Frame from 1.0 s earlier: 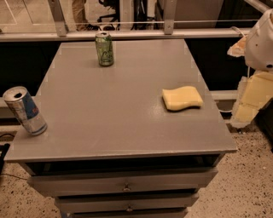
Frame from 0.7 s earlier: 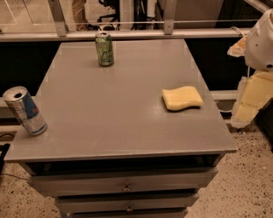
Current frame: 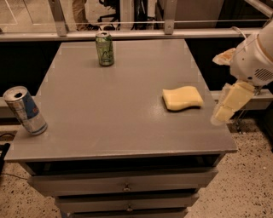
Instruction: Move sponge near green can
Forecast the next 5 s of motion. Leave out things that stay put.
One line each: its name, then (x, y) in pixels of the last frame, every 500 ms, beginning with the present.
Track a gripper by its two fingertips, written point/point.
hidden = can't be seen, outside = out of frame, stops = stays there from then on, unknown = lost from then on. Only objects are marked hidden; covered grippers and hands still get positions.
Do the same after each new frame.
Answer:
yellow sponge: (182, 98) (182, 98) (182, 98) (182, 94) (182, 89) (181, 85) (178, 82) (173, 77) (162, 69) (150, 62) (141, 57)
robot gripper: (215, 122)/(214, 60) (201, 119)/(204, 65) (189, 116)/(195, 69) (185, 109)/(190, 72) (182, 101)/(186, 75) (180, 95)/(183, 76) (177, 92)/(180, 72) (173, 87)/(176, 69) (162, 77)/(165, 60) (150, 70)/(152, 54) (140, 66)/(143, 51)

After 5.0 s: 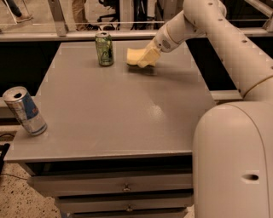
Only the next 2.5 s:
yellow sponge: (141, 57) (135, 57) (130, 58) (132, 57) (133, 59) (134, 61)
robot gripper: (140, 66)/(143, 51) (134, 65)/(136, 51) (129, 65)/(132, 52) (131, 65)/(135, 50) (134, 66)/(143, 43) (136, 67)/(151, 37)

